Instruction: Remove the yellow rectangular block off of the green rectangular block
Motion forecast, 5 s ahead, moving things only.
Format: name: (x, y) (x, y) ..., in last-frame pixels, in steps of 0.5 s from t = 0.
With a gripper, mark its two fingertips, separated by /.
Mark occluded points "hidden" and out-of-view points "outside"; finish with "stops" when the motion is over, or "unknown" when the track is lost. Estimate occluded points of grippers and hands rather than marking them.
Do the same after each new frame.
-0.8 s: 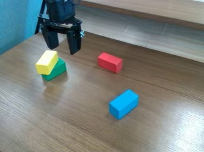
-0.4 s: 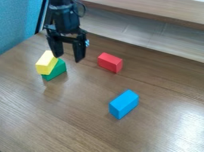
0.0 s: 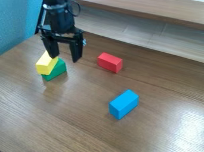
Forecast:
yellow rectangular block: (47, 63) (47, 63) (47, 63) (47, 63) (47, 63) (47, 63) (55, 62) (72, 66) (80, 74) (84, 83) (85, 84)
black robot gripper: (54, 58)/(75, 62) (37, 50)/(61, 52) (29, 50)/(52, 51) (32, 55)/(54, 56) (34, 60)/(56, 62) (38, 64)/(55, 66) (48, 64)/(64, 66) (65, 66)/(81, 70) (72, 75)/(88, 80) (75, 85)/(91, 90) (64, 67)/(84, 71)

